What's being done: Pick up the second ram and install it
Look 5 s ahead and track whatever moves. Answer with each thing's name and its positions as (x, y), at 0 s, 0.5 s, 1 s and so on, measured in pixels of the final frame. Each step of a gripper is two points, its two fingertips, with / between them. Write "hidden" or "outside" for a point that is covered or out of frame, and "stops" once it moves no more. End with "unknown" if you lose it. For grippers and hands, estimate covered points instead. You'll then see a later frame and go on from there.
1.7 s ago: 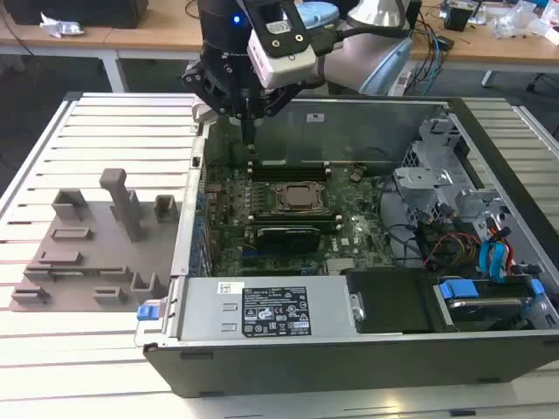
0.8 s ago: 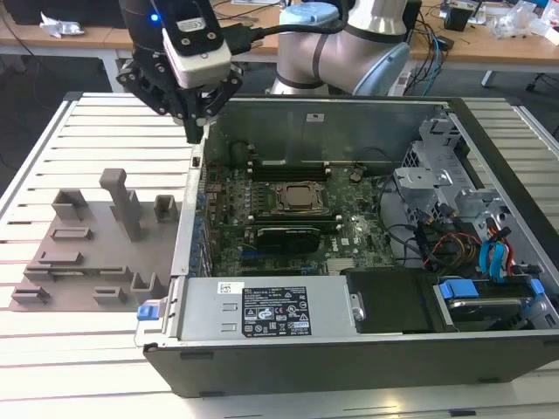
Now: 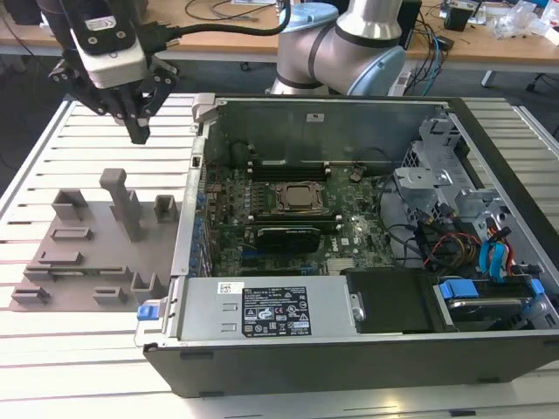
gripper: (138, 140)/(138, 140) (109, 140)/(109, 140) (87, 140)/(87, 140) (64, 141)/(64, 141) (39, 141)/(39, 141) (35, 147)/(35, 147) (30, 155)/(30, 155) (26, 162)/(26, 162) (22, 171)/(21, 171) stops

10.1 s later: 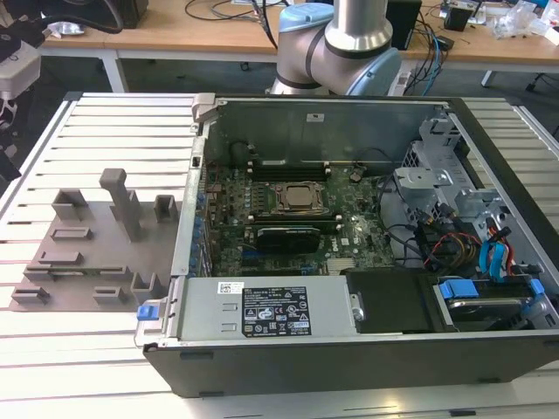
gripper: (15, 176)/(15, 176) (14, 176)/(14, 176) (13, 176)/(13, 176) (12, 176)/(12, 176) (12, 176)/(11, 176) (11, 177)/(10, 177) (10, 178)/(9, 178) (9, 178)/(9, 178) (9, 178)/(9, 178) (14, 172)/(3, 185) (17, 172)/(3, 189)

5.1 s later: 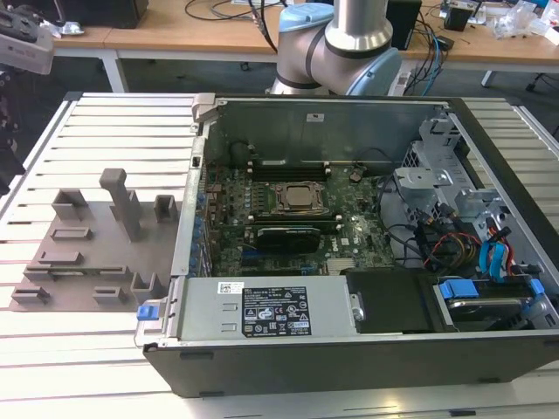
gripper: (18, 174)/(5, 191) (23, 181)/(10, 198) (27, 186)/(15, 204) (29, 190)/(17, 207) (31, 193)/(19, 210) (33, 195)/(21, 212) (36, 200)/(25, 217) (40, 206)/(29, 223) (43, 209)/(32, 226) (45, 213)/(34, 229) (47, 216)/(37, 232)

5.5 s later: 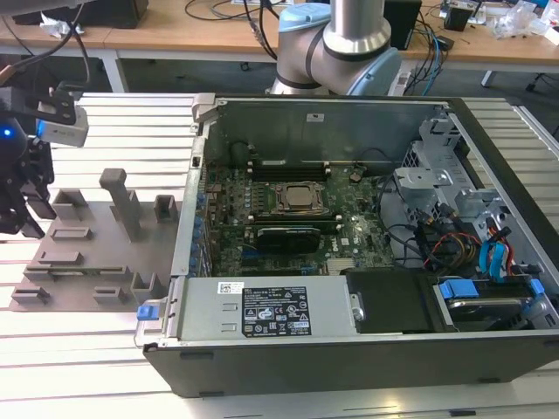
gripper: (49, 219)/(39, 235) (51, 221)/(41, 237) (56, 226)/(46, 243) (67, 233)/(59, 249) (72, 237)/(66, 253) (74, 240)/(68, 256) (76, 243)/(70, 259) (79, 247)/(73, 263) (81, 251)/(76, 267) (83, 255)/(77, 271) (86, 261)/(81, 277)

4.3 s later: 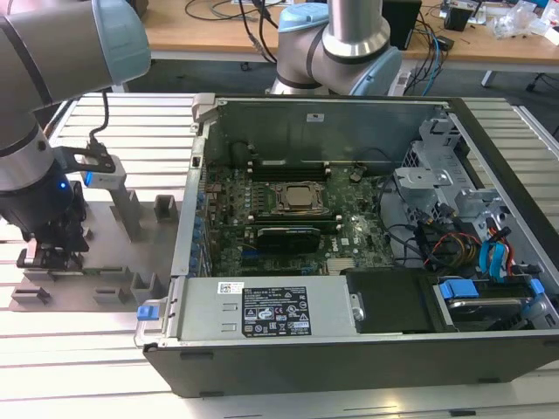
green RAM stick: (75, 271) (75, 271) (75, 271) (75, 271) (75, 271) (75, 271) (75, 271) (75, 271) (73, 268) (68, 261) (65, 255)
gripper: (82, 253)/(77, 269) (85, 259)/(79, 275) (86, 263)/(81, 279) (85, 264)/(80, 280) (85, 264)/(80, 280) (83, 269)/(81, 275) (83, 271)/(82, 273) (83, 271)/(82, 273) (80, 268)/(80, 270) (75, 261)/(75, 263) (70, 254)/(70, 256)

